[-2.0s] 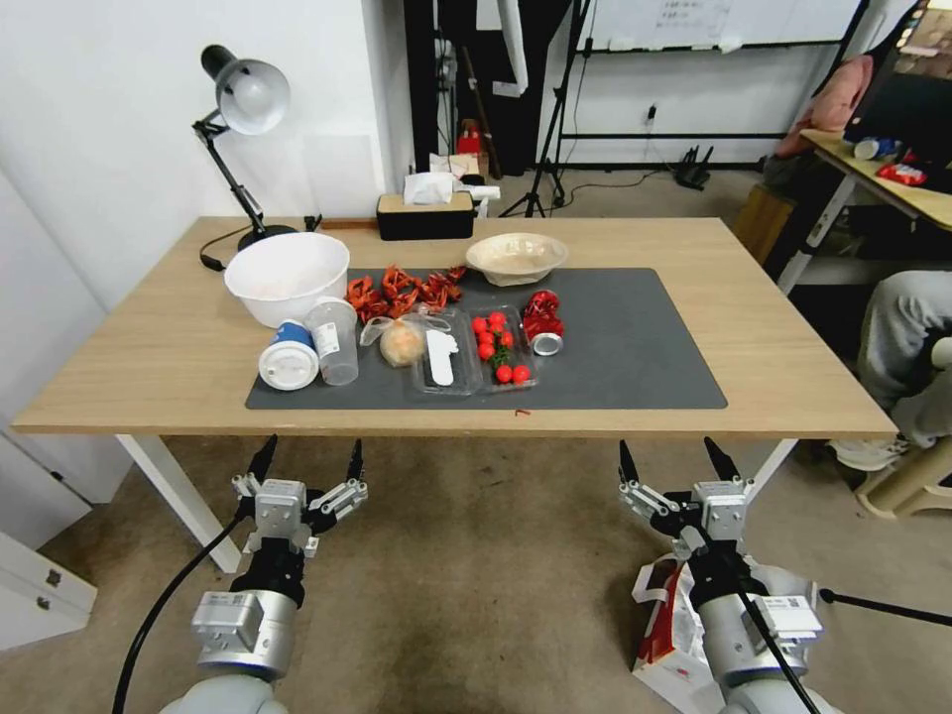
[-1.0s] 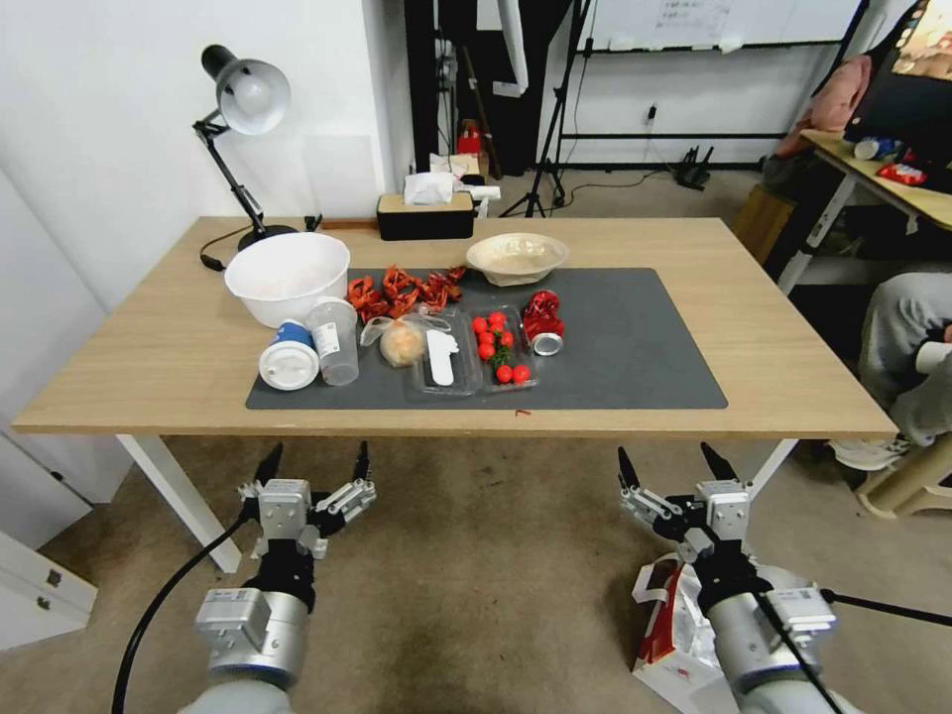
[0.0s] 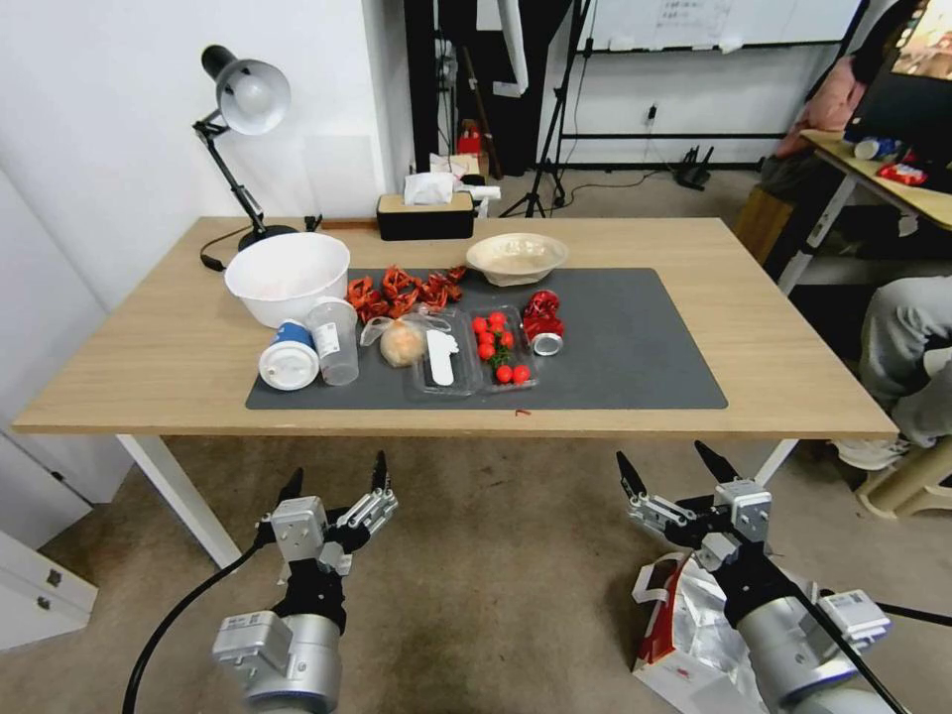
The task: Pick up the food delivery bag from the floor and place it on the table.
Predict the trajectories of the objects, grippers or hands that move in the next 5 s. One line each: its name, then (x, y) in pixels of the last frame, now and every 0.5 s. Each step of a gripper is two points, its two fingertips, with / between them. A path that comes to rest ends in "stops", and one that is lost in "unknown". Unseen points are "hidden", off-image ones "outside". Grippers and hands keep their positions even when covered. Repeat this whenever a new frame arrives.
red and white food delivery bag: (720, 637) (722, 635) (725, 634) (729, 632) (735, 630) (741, 627) (747, 624) (752, 621) (757, 618) (763, 615) (769, 611)
robot's left gripper: (305, 469)/(382, 453) (292, 469)/(369, 452) (283, 471)/(360, 452) stops

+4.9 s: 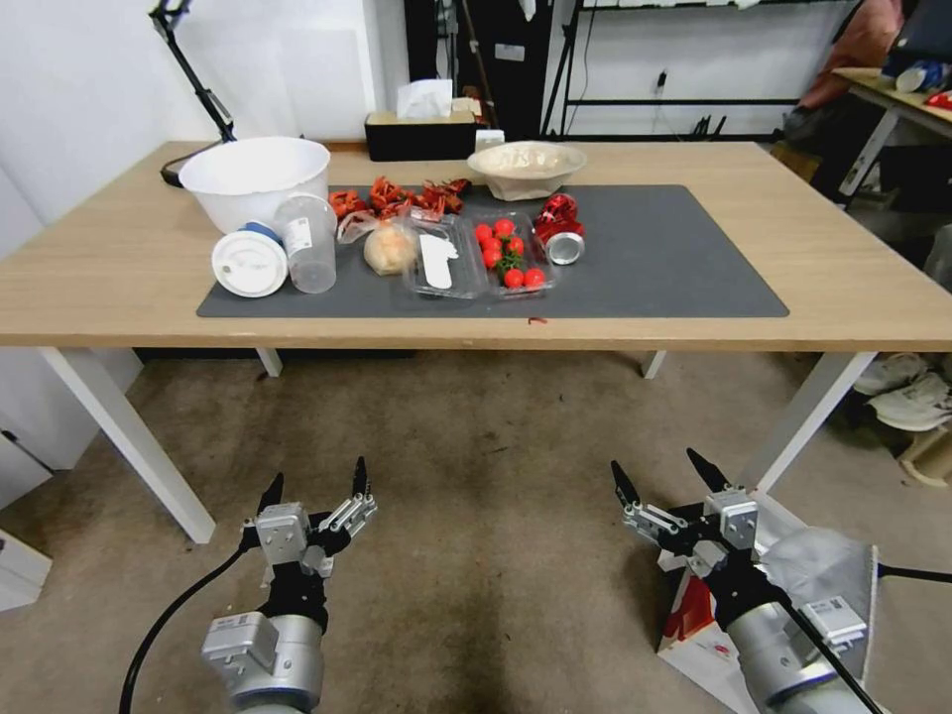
red and white food delivery bag: (768, 611) (775, 607) (781, 603) (787, 600) (795, 597) (803, 593) (811, 588) (818, 585) (828, 581) stops

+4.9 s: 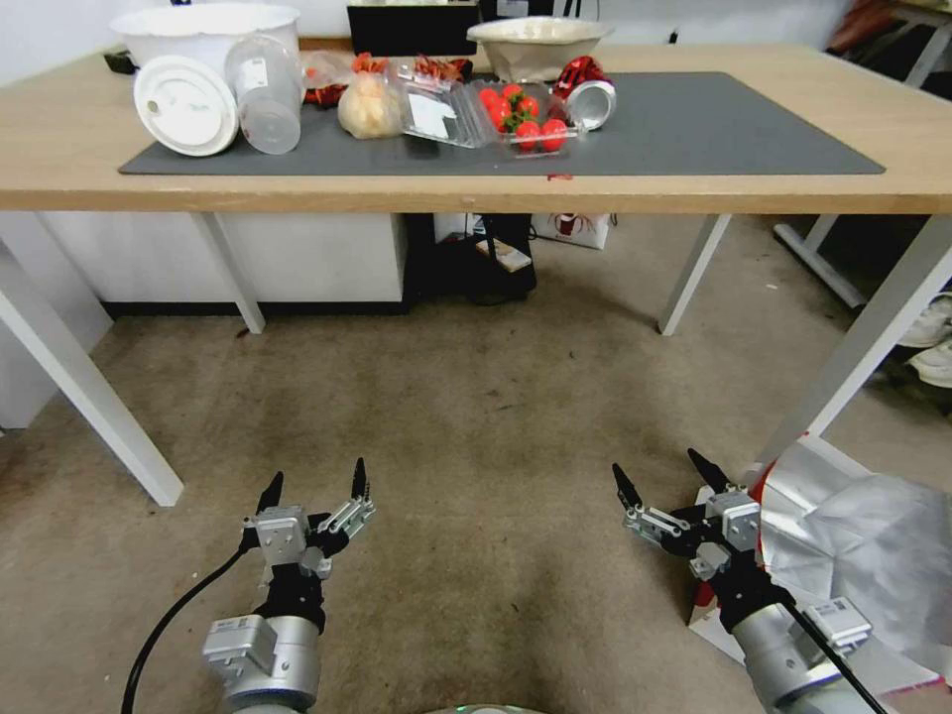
red and white food delivery bag: (831, 580) (830, 580) (830, 580) (830, 580) (830, 580) (830, 580) (829, 579) (825, 574) (821, 569) (808, 562) (737, 527)
robot's left gripper: (285, 473)/(362, 459) (291, 465)/(369, 454) (294, 461)/(371, 452) (308, 470)/(384, 463) (302, 477)/(377, 470) (300, 480)/(375, 472) (298, 479)/(373, 470) (297, 477)/(372, 469) (295, 476)/(371, 466) (286, 473)/(363, 462) (271, 469)/(350, 454)
robot's right gripper: (689, 452)/(616, 467) (818, 433)/(732, 443) outside/(906, 480) outside/(930, 512) outside/(913, 528) outside/(898, 564) outside/(882, 564) (947, 578)/(884, 567) (922, 578)/(908, 575) (843, 520)/(843, 520) (753, 464)/(753, 464)

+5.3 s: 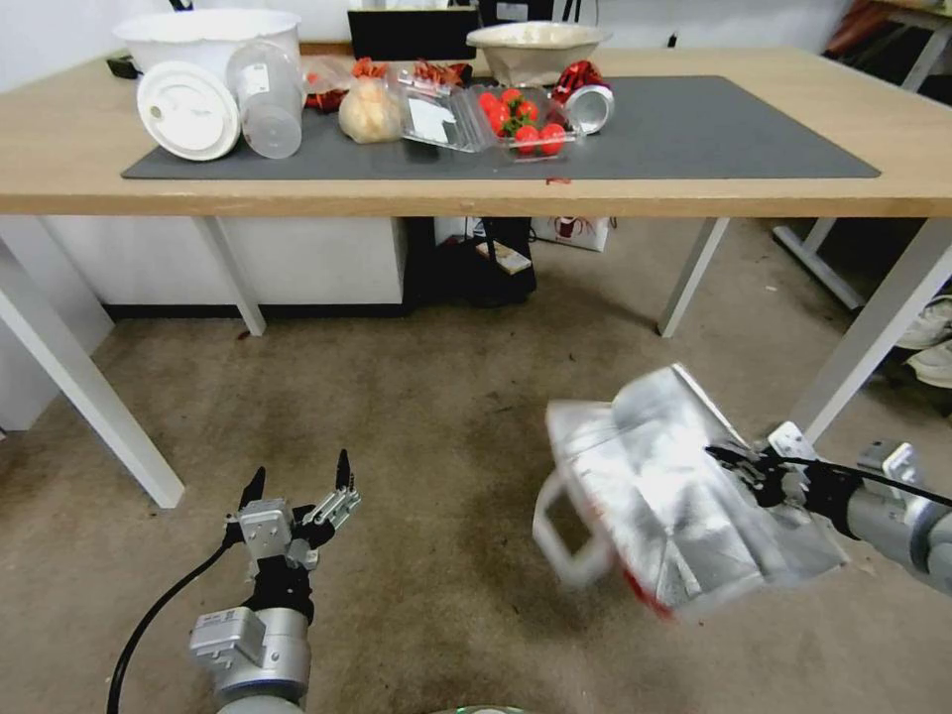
red and white food delivery bag: (678, 491) (669, 562) (681, 583) (691, 586) (684, 591) (672, 596) (673, 599) stops
robot's right gripper: (707, 450)/(707, 450) (657, 456)/(657, 456) (662, 479)/(662, 479) (666, 476)/(666, 476) (660, 481)/(660, 481) (656, 488)/(656, 488) (653, 493)/(653, 494) stops

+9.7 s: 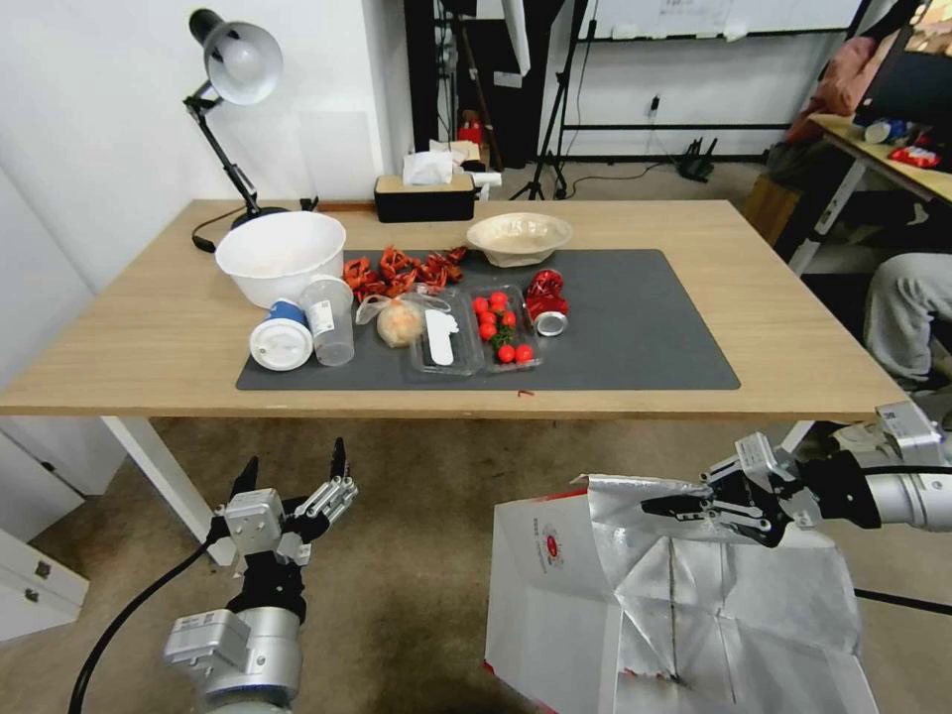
red and white food delivery bag: (672, 613) (672, 613) (671, 609) (672, 592) (672, 575) (659, 501) (626, 340) (640, 272) (685, 267) (730, 261) (743, 266)
robot's left gripper: (260, 457)/(341, 439) (259, 457)/(340, 438) (253, 459)/(334, 439) (248, 458)/(329, 436) (241, 458)/(324, 435) (232, 456)/(317, 431) (228, 458)/(313, 432) (236, 457)/(320, 433) (230, 463)/(316, 439) (248, 462)/(330, 437) (254, 462)/(335, 438)
robot's right gripper: (648, 509)/(648, 509) (647, 508)/(647, 509) (647, 508)/(647, 509) (648, 509)/(648, 510) (652, 498)/(652, 499) (678, 402)/(678, 402) (696, 252)/(696, 252) (743, 149)/(743, 149) (849, 161)/(849, 161) (835, 215)/(835, 215) (837, 229)/(837, 229)

